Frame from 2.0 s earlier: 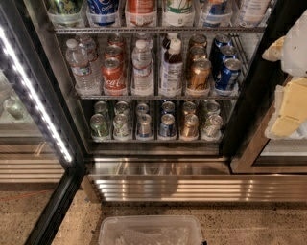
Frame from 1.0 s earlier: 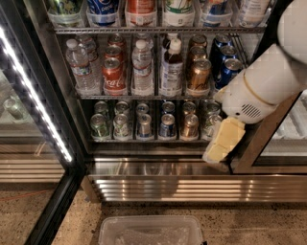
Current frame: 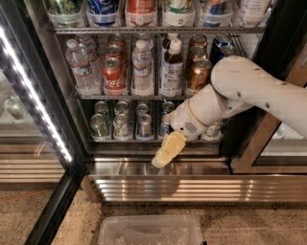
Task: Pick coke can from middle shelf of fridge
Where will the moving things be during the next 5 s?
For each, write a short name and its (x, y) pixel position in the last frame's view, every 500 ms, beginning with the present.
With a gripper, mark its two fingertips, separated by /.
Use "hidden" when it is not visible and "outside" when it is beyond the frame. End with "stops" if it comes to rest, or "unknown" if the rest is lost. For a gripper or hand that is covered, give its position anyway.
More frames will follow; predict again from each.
robot gripper with yellow fingers: (155, 165)/(164, 120) (147, 156)/(158, 111) (139, 137)/(153, 94) (135, 129)/(148, 94) (132, 126)/(144, 92) (128, 125)/(141, 90) (125, 125)/(138, 88) (115, 120)/(126, 85) (112, 119)/(122, 85) (112, 117)/(122, 83) (111, 111)/(122, 76)

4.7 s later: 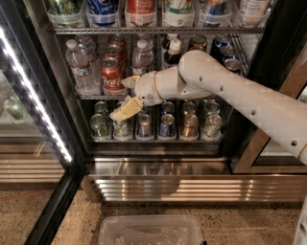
red coke can: (112, 76) (112, 75) (111, 75) (110, 75) (110, 75) (110, 75) (110, 75) (115, 73) (113, 73) (113, 73) (117, 64)
red coke can: (115, 63) (115, 62) (115, 62) (114, 62) (113, 61) (112, 61) (109, 61) (111, 59) (114, 58) (114, 60) (114, 70)
robot gripper with yellow fingers: (111, 116)/(122, 82) (111, 108)/(123, 73) (111, 100)/(124, 64) (111, 95)/(124, 59) (109, 95)/(124, 62) (108, 93)/(124, 64) (108, 86)/(123, 66) (108, 84)/(123, 66) (107, 85)/(121, 67) (106, 85)/(121, 66) (111, 76)/(127, 53)

